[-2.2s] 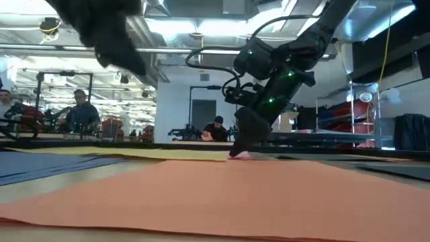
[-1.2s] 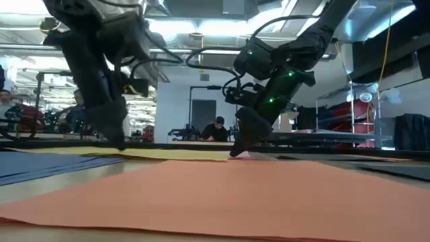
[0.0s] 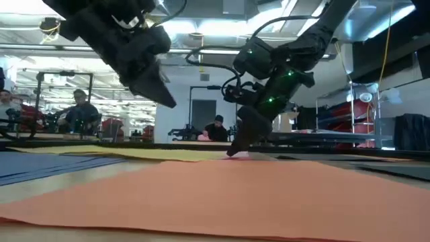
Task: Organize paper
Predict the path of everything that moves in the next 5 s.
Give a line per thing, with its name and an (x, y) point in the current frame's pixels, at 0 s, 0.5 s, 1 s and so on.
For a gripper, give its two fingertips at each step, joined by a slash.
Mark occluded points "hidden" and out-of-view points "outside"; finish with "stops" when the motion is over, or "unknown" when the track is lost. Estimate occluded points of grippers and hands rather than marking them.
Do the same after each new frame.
yellow paper: (120, 153) (120, 153) (120, 153) (116, 152) (114, 152) (111, 151) (107, 151) (102, 151) (91, 151) (85, 151) (84, 151)
left gripper: (172, 108)/(176, 105) (200, 139)/(203, 137) (204, 154)/(207, 152) (189, 156)/(192, 154) (177, 149)/(181, 147) (178, 150)/(181, 148) (181, 152)/(184, 150) (179, 153)/(183, 151) (160, 151)/(163, 150) (155, 151)/(158, 150) (152, 150)/(155, 149)

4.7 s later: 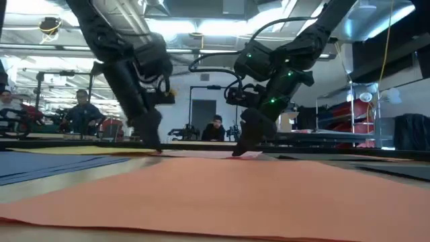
pink-red paper stack: (204, 155) (203, 155) (202, 155) (200, 155) (200, 155) (200, 155) (200, 155) (200, 155) (207, 155) (214, 155) (215, 155)
left gripper: (159, 153)/(162, 151) (147, 149)/(151, 147) (136, 145)/(140, 143) (124, 141)/(128, 139) (114, 154)/(118, 152) (116, 156)/(120, 154) (118, 155)/(122, 153) (123, 151)/(127, 149) (132, 148)/(136, 146) (142, 144)/(145, 143) (144, 144)/(147, 143)
right gripper: (232, 155)/(235, 157) (232, 155)/(235, 157) (232, 155)/(235, 157) (232, 155)/(235, 157) (232, 155)/(235, 157) (232, 155)/(235, 157) (232, 155)/(235, 157) (232, 155)/(235, 157) (239, 156)/(242, 157) (246, 157)/(250, 158) (247, 151)/(251, 153)

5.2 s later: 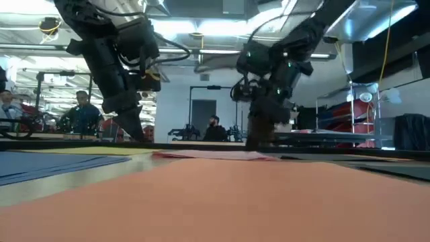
left gripper: (144, 145)/(147, 143) (144, 150)/(148, 148) (145, 155)/(149, 153) (147, 156)/(151, 154) (147, 155)/(151, 153) (147, 156)/(151, 153) (147, 156)/(151, 153) (148, 155)/(152, 153) (152, 154)/(156, 152) (157, 153)/(160, 151) (161, 152)/(164, 151)
right gripper: (247, 149)/(251, 150) (262, 152)/(265, 153) (277, 155)/(280, 157) (280, 159)/(283, 160) (276, 159)/(279, 160) (273, 159)/(277, 160) (274, 159)/(277, 160) (275, 159)/(278, 160) (271, 157)/(274, 158) (265, 155)/(268, 156) (262, 154)/(266, 155)

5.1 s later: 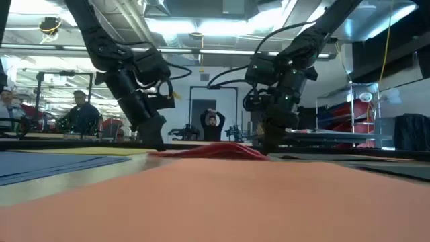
left gripper: (161, 152)/(165, 151) (159, 152)/(163, 151) (156, 151)/(159, 149) (156, 150)/(159, 149) (156, 150)/(159, 149) (153, 149)/(157, 148) (149, 148)/(152, 146) (146, 149)/(149, 146) (144, 152)/(148, 149) stops

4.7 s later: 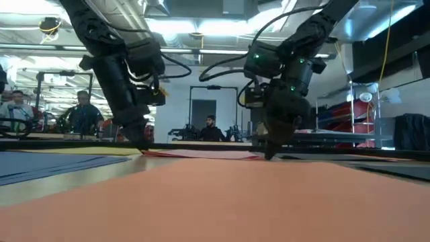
black paper sheet: (321, 157) (321, 157) (321, 157) (321, 157) (321, 157) (321, 157) (333, 152) (364, 130) (403, 149) (405, 159) (406, 169)
left gripper: (143, 153)/(148, 150) (143, 153)/(148, 151) (141, 155)/(145, 151) (143, 143)/(147, 141) (163, 121)/(167, 119) (165, 121)/(168, 119) (159, 126)/(163, 124) (157, 128)/(161, 126) (158, 127)/(161, 125) (157, 128)/(161, 126) (154, 131)/(157, 129)
right gripper: (265, 159)/(269, 160) (265, 159)/(268, 160) (269, 159)/(272, 160) (286, 153)/(290, 153) (285, 152)/(289, 152) (283, 158)/(289, 159) (306, 145)/(312, 145) (359, 83)/(365, 83) outside outside outside

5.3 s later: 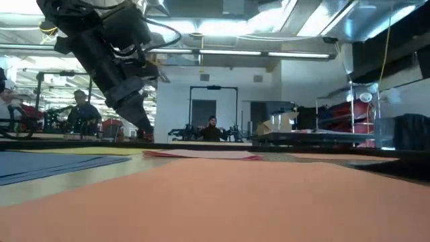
left gripper: (150, 134)/(153, 132) (146, 137)/(150, 134) (143, 140)/(146, 137) (141, 141)/(144, 138) (140, 142)/(144, 138) (140, 142)/(143, 138) (139, 142)/(143, 139) (134, 143)/(138, 140) (133, 144)/(136, 141) stops
right gripper: outside outside outside outside outside (351, 98)/(355, 99) (312, 118)/(316, 120) (297, 149)/(301, 151) (295, 157)/(299, 159) stops

